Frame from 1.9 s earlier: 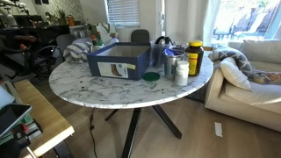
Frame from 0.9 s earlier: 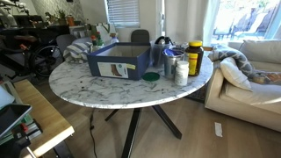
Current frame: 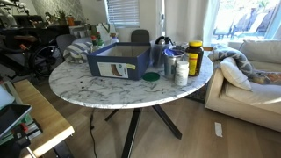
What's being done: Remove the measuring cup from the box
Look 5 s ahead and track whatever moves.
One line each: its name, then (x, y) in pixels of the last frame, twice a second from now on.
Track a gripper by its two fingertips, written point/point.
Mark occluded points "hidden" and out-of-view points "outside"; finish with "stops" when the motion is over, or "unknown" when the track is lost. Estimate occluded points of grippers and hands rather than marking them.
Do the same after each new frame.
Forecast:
gripper: (100, 1)/outside (110, 20)/(111, 12) (109, 25)/(111, 18) (111, 50)/(115, 43) (112, 50)/(116, 43) (111, 56)/(113, 51) (114, 57)/(115, 52) (118, 58)/(116, 52) (123, 57)/(118, 51) (122, 57)/(116, 50) (124, 57)/(119, 52)

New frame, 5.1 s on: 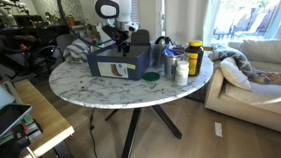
clear plastic measuring cup: hidden hidden hidden hidden (115, 51) (107, 44) (95, 34) (86, 39) (78, 43) (72, 50) (70, 58)
gripper: (124, 57)/(119, 52) (123, 57)/(118, 53) (124, 57)/(123, 57) (123, 56)/(123, 56) (118, 51)/(118, 51) (112, 45)/(112, 45) (94, 33)/(94, 33) (76, 37)/(76, 37) (76, 39)/(76, 39) (74, 50)/(74, 50) (73, 58)/(72, 58)

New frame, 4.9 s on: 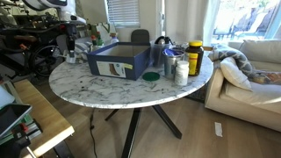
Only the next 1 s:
gripper: (73, 57)/(72, 57) (76, 56)/(74, 57) (85, 48)/(81, 50)

